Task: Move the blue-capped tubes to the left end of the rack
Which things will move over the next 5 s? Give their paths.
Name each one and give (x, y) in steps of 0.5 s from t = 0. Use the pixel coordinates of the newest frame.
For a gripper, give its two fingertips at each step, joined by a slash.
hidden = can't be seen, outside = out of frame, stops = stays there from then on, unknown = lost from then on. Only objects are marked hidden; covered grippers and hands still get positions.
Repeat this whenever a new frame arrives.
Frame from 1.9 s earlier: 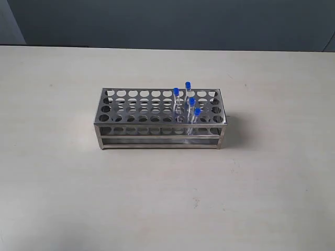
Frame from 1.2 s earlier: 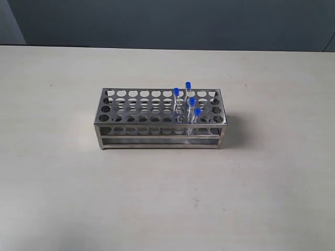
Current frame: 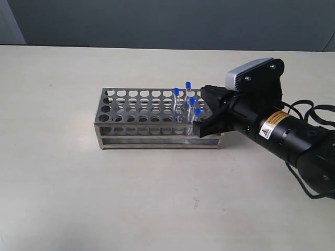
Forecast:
blue-capped test tube: (191, 116) (191, 116) (191, 113) (192, 106) (194, 98) (191, 92) (145, 44) (106, 65) (110, 89) (112, 99) (112, 100)
robot's right gripper: (200, 93)/(203, 91) (185, 112)/(203, 103) (182, 107)/(189, 104) (186, 105)/(193, 102) (188, 91)/(195, 88) (186, 84)/(193, 80) (140, 37)/(147, 33) (99, 58)/(105, 53) (102, 79)/(108, 75) (104, 78)/(115, 68) (180, 70)/(193, 63)

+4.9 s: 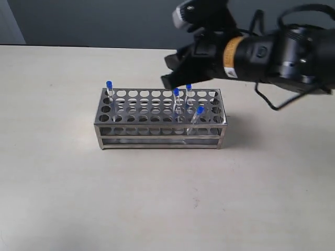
blue-capped test tube: (193, 123) (193, 123) (194, 121) (187, 86) (139, 51) (107, 76) (106, 90) (109, 107) stops
robot's right gripper: (165, 62)/(178, 53) (189, 94)/(209, 85) (187, 111)/(199, 106) (191, 74)/(198, 71) (131, 41)/(137, 36) (96, 67)/(102, 63) (93, 81)/(98, 77) (102, 62)/(114, 51) (189, 70)/(202, 64) (180, 80)/(197, 72) (179, 87)/(195, 80)

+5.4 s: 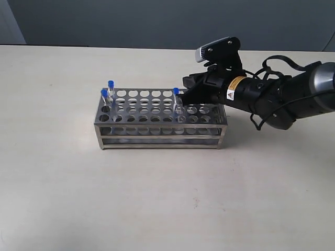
blue-capped test tube: (188, 98) (189, 65) hidden hidden hidden (107, 115) stops
blue-capped test tube: (178, 106) (178, 106) (178, 106) (178, 106) hidden (178, 106) (178, 106) (177, 106) (166, 75) (143, 58) (103, 92)
robot's right gripper: (185, 80)/(190, 78) (167, 33)/(173, 29) (102, 62)/(108, 57) (91, 80)/(97, 75) (89, 96)/(94, 91) (83, 103)/(93, 94) (125, 31)/(138, 22) (164, 98)/(185, 87) (170, 78)/(176, 75) (124, 45)/(130, 40) (89, 86)/(95, 81)

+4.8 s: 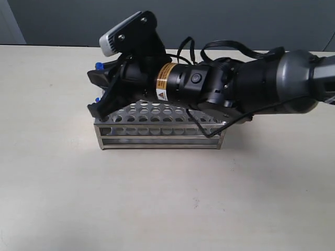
blue-capped test tube: (104, 84) (102, 105) (102, 97) (103, 107) (104, 117) (106, 122) (107, 124) stops
robot's right gripper: (90, 75)/(97, 69) (88, 96)/(94, 91) (87, 91)/(93, 85) (93, 110)/(98, 105) (104, 97)/(110, 92) outside outside outside outside stops

